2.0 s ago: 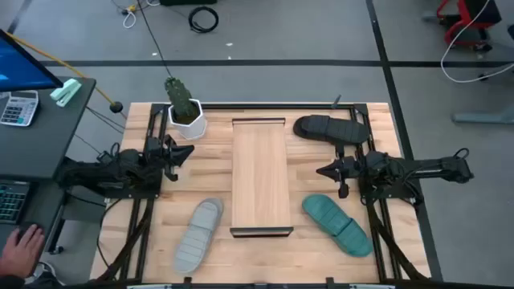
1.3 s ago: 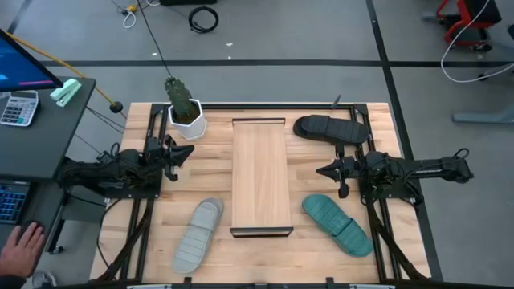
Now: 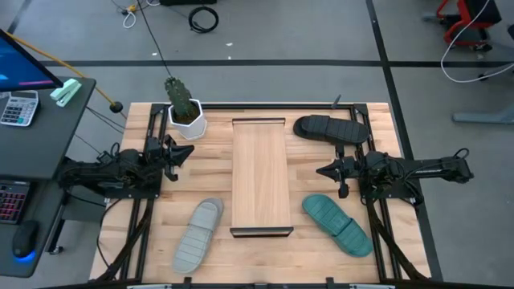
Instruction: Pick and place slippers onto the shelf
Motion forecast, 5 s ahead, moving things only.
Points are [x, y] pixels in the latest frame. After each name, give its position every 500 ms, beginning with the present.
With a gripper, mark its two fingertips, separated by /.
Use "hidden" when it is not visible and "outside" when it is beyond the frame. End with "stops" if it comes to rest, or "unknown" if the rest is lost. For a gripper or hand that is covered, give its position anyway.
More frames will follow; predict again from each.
robot's left gripper: [194, 147]/[194, 148] [194, 147]/[194, 148] [194, 147]/[194, 148] [194, 147]/[194, 148] [194, 147]/[194, 148] [194, 147]/[194, 148] [191, 146]/[191, 147] [186, 147]/[185, 148] [200, 143]/[200, 143] [203, 135]/[203, 136] [204, 136]/[204, 137]
robot's right gripper: [316, 172]/[316, 171] [316, 172]/[316, 171] [316, 172]/[316, 171] [316, 172]/[316, 171] [316, 172]/[316, 171] [316, 172]/[316, 171] [319, 160]/[318, 159] [329, 141]/[329, 140] [329, 128]/[329, 128] [324, 116]/[325, 115] [315, 114]/[315, 114]

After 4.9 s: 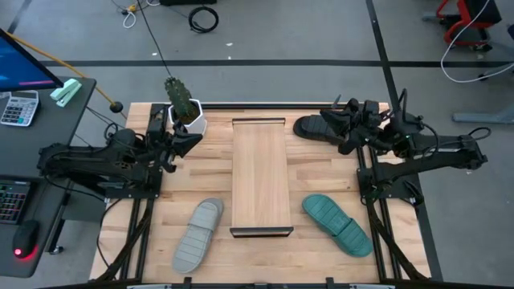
robot's left gripper: [203, 135]/[203, 136] [207, 140]/[207, 140] [208, 135]/[208, 135] [224, 138]/[223, 138] [226, 149]/[226, 151] [216, 191]/[216, 191] [198, 208]/[198, 208] [189, 223]/[189, 223] [187, 239]/[187, 239] [184, 249]/[184, 249] [186, 248]/[186, 249]
robot's right gripper: [320, 111]/[320, 111] [303, 121]/[304, 120] [299, 123]/[300, 122] [301, 119]/[301, 118] [297, 114]/[297, 114] [295, 116]/[295, 115] [295, 117]/[295, 116] [295, 119]/[295, 118] stops

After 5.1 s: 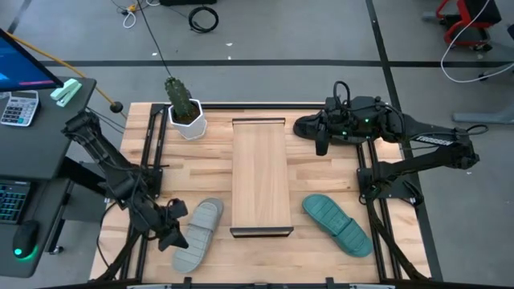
robot's left gripper: [186, 248]/[186, 249] [185, 238]/[185, 238] [179, 226]/[180, 227] [182, 216]/[185, 218] [185, 217]/[192, 219] [184, 217]/[196, 221] [190, 211]/[200, 216] [191, 213]/[203, 220] [192, 215]/[205, 223] [201, 225]/[212, 233] [204, 224]/[212, 230]

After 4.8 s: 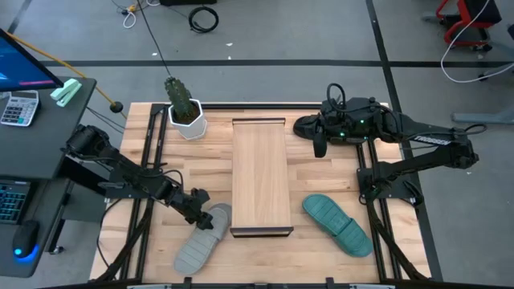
grey slipper: [202, 239] [202, 238] [194, 234] [188, 228] [190, 213] [197, 195] [205, 192] [225, 166] [238, 134] [234, 137] [232, 145]
robot's left gripper: [204, 224]/[212, 230] [202, 223]/[208, 227] [194, 219]/[199, 222] [187, 212]/[190, 214] [190, 192]/[189, 192] [194, 178]/[191, 178] [206, 176]/[203, 180] [222, 146]/[221, 153] [230, 118]/[236, 122] [218, 129]/[224, 129] [219, 148]/[221, 144]
robot's right gripper: [294, 127]/[294, 126] [294, 127]/[294, 126] [294, 127]/[294, 126] [294, 127]/[294, 126] [294, 127]/[294, 126] [293, 126]/[294, 125] [293, 126]/[293, 125] [298, 129]/[298, 128] [307, 132]/[307, 131] [314, 122]/[314, 121] [315, 124]/[315, 123]

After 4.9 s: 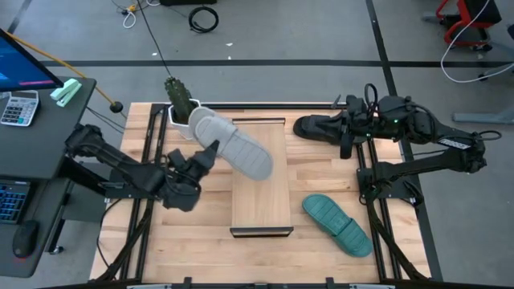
grey slipper: [230, 144] [237, 149] [243, 154] [248, 146] [259, 151] [273, 152] [266, 136] [264, 126] [271, 137] [269, 134] [266, 131]
robot's left gripper: [215, 144]/[217, 141] [222, 152]/[223, 148] [225, 153]/[227, 148] [230, 143]/[235, 138] [241, 150]/[246, 145] [256, 153]/[259, 149] [250, 138]/[255, 133] [247, 128]/[252, 123] [257, 140]/[262, 136] [254, 136]/[260, 132] [252, 133]/[258, 128]
robot's right gripper: [315, 124]/[315, 123] [315, 125]/[315, 124] [316, 131]/[316, 130] [317, 137]/[317, 136] [318, 138]/[318, 137] [319, 142]/[319, 140] [319, 143]/[319, 142] [319, 143]/[319, 142] [320, 140]/[321, 137] stops

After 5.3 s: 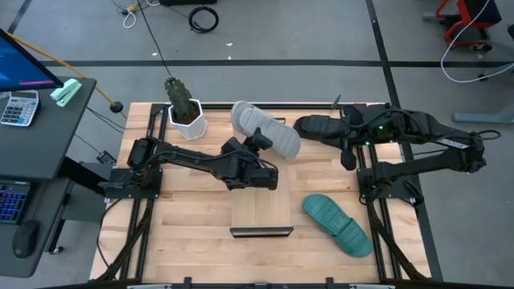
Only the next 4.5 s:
robot's left gripper: [252, 133]/[258, 128] [254, 130]/[259, 125] [256, 129]/[261, 124] [259, 133]/[264, 129] [259, 135]/[265, 129] [258, 136]/[264, 130] [258, 138]/[264, 133] [254, 140]/[263, 134] [253, 143]/[265, 136] [253, 145]/[266, 137]

